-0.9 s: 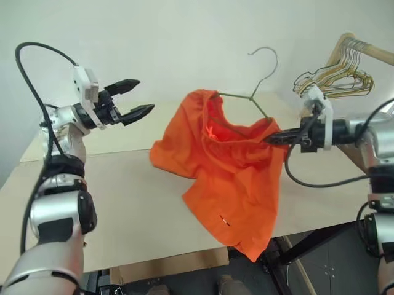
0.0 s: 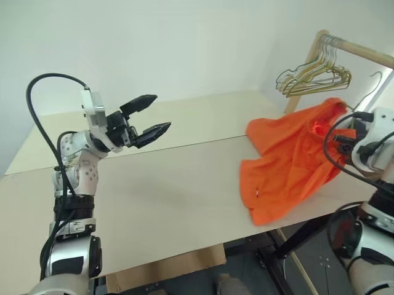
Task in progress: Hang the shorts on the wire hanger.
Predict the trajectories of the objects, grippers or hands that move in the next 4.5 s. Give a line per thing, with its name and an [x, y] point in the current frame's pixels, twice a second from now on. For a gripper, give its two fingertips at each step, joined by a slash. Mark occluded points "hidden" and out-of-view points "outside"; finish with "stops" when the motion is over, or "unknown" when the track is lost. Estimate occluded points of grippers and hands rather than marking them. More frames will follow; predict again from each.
orange shorts: [298, 157] [319, 143] [337, 143] [337, 144] [336, 146] [334, 157] [334, 157] [338, 156] [352, 167] [371, 186]
green wire hanger: [353, 114] [378, 103] hidden hidden hidden hidden hidden hidden hidden hidden
left gripper: [158, 96]/[171, 123] [159, 96]/[172, 122] [157, 96]/[172, 121] [157, 98]/[172, 122] [156, 100]/[172, 124] [157, 103]/[172, 126] [156, 103]/[171, 126] [145, 108]/[160, 131] [116, 151]/[131, 170] [116, 160]/[134, 179]
right gripper: [333, 140]/[334, 136] [344, 125]/[345, 122] [372, 118]/[374, 115] [375, 119]/[379, 115] [375, 121]/[382, 115] [374, 130]/[389, 117] [374, 111]/[390, 100] [316, 106]/[332, 92] [238, 147]/[254, 129] [239, 165]/[250, 145]

